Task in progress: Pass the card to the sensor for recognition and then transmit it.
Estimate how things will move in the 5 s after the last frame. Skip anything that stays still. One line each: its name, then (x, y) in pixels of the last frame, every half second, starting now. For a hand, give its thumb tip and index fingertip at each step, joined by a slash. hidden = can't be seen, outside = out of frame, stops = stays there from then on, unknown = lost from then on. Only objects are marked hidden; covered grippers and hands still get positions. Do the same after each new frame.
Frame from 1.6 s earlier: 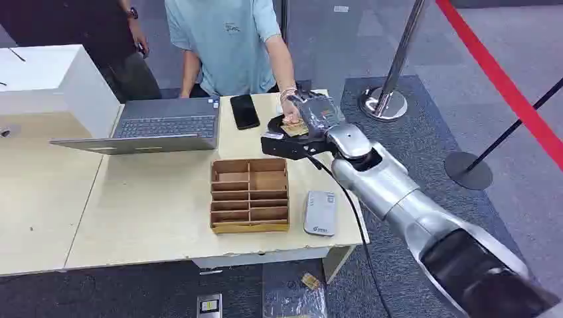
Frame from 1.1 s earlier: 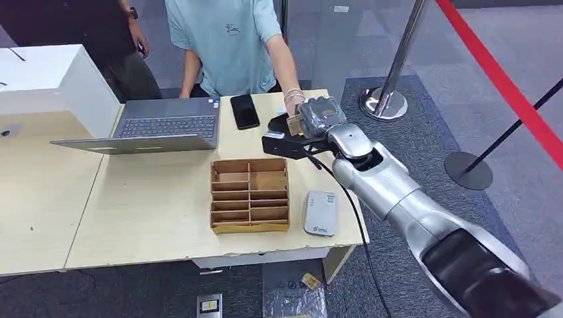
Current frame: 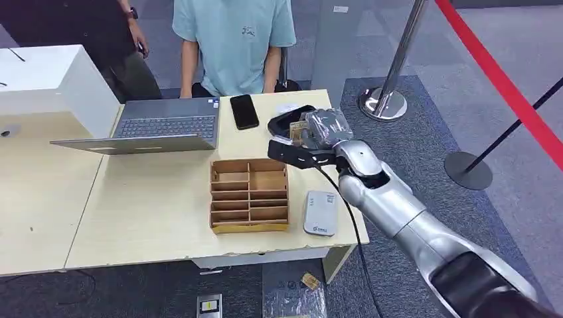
tan printed card: (300, 132) (304, 153) (307, 173) (313, 186) (319, 196) (323, 202) (324, 202) (323, 189) (320, 155) (317, 121) (309, 85)
five-fingered robot hand: (303, 137)/(304, 121) (306, 158)/(308, 142) (309, 179)/(311, 164) (315, 191)/(316, 177) (321, 202)/(323, 188) (325, 209)/(327, 194) (325, 209)/(328, 195) (324, 195)/(327, 181) (322, 161)/(324, 145) (319, 126)/(321, 109) (313, 89)/(314, 71)
seated person's left hand (as seen in image): (190, 101)/(186, 105) (208, 99)/(206, 104) (227, 96)/(225, 102) (231, 95)/(230, 102) (232, 95)/(231, 101) (234, 95)/(233, 101) (237, 94)/(236, 100) (236, 95)/(235, 100) (235, 94)/(235, 100) (235, 93)/(234, 99) (233, 89)/(231, 96)
seated person's right hand (as seen in image): (265, 96)/(267, 101) (263, 95)/(265, 101) (262, 95)/(263, 100) (258, 95)/(259, 100) (255, 95)/(254, 100) (253, 95)/(252, 100) (253, 94)/(252, 100) (250, 94)/(250, 100) (249, 93)/(250, 99) (249, 91)/(250, 98) (246, 86)/(245, 93)

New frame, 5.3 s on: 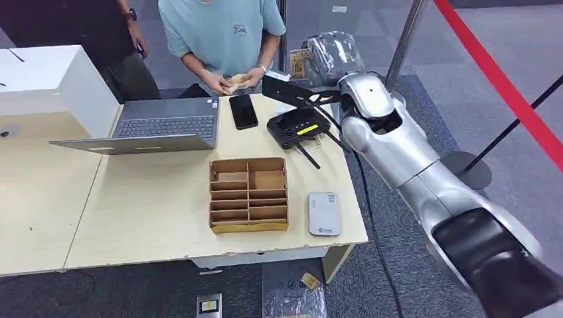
tan printed card: (301, 62) (297, 73) (309, 80) (319, 87) (321, 89) (323, 90) (323, 92) (287, 79) hidden hidden hidden
tan printed card: (235, 83) (229, 90) (245, 140) (259, 182) (263, 194) (266, 200) stops
five-fingered robot hand: (307, 65)/(305, 47) (304, 75)/(301, 55) (314, 83)/(312, 64) (323, 90)/(321, 72) (326, 91)/(323, 74) (328, 92)/(325, 76) (328, 93)/(323, 73) (322, 91)/(313, 63) (296, 106)/(287, 76) (272, 136)/(266, 114) (264, 165)/(259, 153)
seated person's left hand (as seen in image): (231, 83)/(229, 92) (222, 86)/(228, 93) (241, 135)/(245, 143) (256, 173)/(257, 183) (255, 166)/(250, 181) (240, 120)/(236, 135) (212, 62)/(215, 72) (222, 63)/(227, 76) (242, 71)/(242, 83) (242, 86)/(238, 95) (237, 92)/(235, 98)
seated person's right hand (as seen in image): (242, 78)/(237, 86) (258, 67)/(254, 74) (273, 73)/(270, 80) (287, 75)/(284, 82) (297, 63)/(292, 70) (308, 70)/(306, 77) (315, 92)/(321, 99) (285, 76)/(287, 83) (251, 72)/(248, 80) (247, 87)/(245, 94) (248, 92)/(247, 98)

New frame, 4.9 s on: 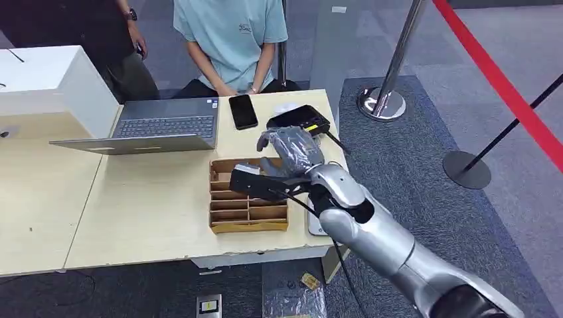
tan printed card: (266, 200) hidden hidden hidden (268, 186) hidden (267, 185) hidden hidden hidden hidden
five-fingered robot hand: (264, 161)/(259, 148) (264, 184)/(259, 172) (263, 207)/(259, 197) (266, 203)/(263, 192) (270, 191)/(267, 179) (258, 171)/(253, 156) (251, 180)/(245, 168) (258, 185)/(254, 175) (268, 180)/(265, 170) (270, 177)/(266, 164) (269, 177)/(263, 162)

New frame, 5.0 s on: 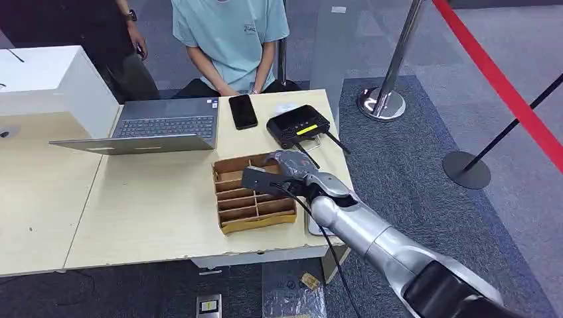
five-fingered robot hand: (269, 177)/(263, 162) (271, 181)/(267, 169) (273, 186)/(271, 177) (269, 183)/(266, 167) (265, 179)/(262, 156) (264, 179)/(261, 158) (268, 185)/(261, 172) (270, 185)/(264, 174) (272, 185)/(267, 176) (270, 151)/(266, 140) (272, 111)/(268, 99)
seated person's left hand (as seen in image): (239, 93)/(238, 99) (239, 93)/(238, 99) (239, 93)/(238, 99) (239, 93)/(238, 99) (239, 93)/(238, 99) (239, 93)/(238, 99) (239, 93)/(238, 99) (240, 93)/(238, 99) (240, 93)/(238, 99) (235, 89)/(228, 97) (209, 72)/(203, 82)
seated person's right hand (as seen in image): (250, 93)/(249, 98) (250, 93)/(249, 98) (250, 93)/(249, 98) (250, 93)/(249, 98) (251, 93)/(250, 98) (251, 93)/(250, 98) (251, 93)/(250, 98) (251, 93)/(250, 98) (251, 93)/(250, 98) (238, 89)/(236, 97) (211, 71)/(207, 81)
standing person's hand with wristwatch: (137, 51)/(144, 60) (137, 51)/(144, 60) (136, 51)/(144, 61) (137, 51)/(144, 61) (137, 51)/(144, 61) (138, 52)/(146, 61) (139, 53)/(146, 62) (117, 56)/(125, 66) (93, 60)/(102, 70) (60, 50)/(71, 56) (55, 44)/(70, 51)

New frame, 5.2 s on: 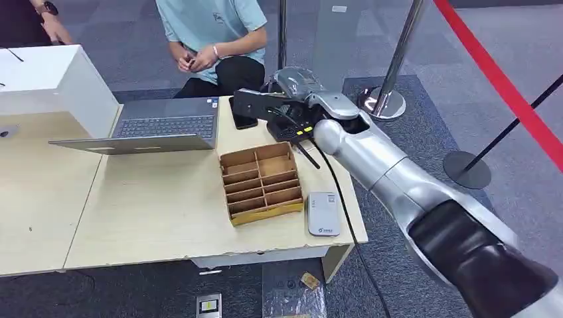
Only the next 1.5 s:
tan printed card: hidden (185, 57) (231, 63) (276, 68)
five-fingered robot hand: (274, 97)/(270, 85) (285, 93)/(281, 80) (290, 85)/(286, 72) (294, 77)/(289, 63)
seated person's left hand (as seen in image): (191, 59)/(189, 69) (184, 49)/(180, 62) (206, 62)/(204, 74) (214, 76)/(212, 87)
seated person's right hand (as seen in image): (195, 57)/(191, 68) (190, 46)/(185, 56) (230, 59)/(229, 71) (271, 66)/(275, 76)
standing person's hand with wristwatch: (55, 40)/(70, 47) (9, 4)/(19, 7) outside outside

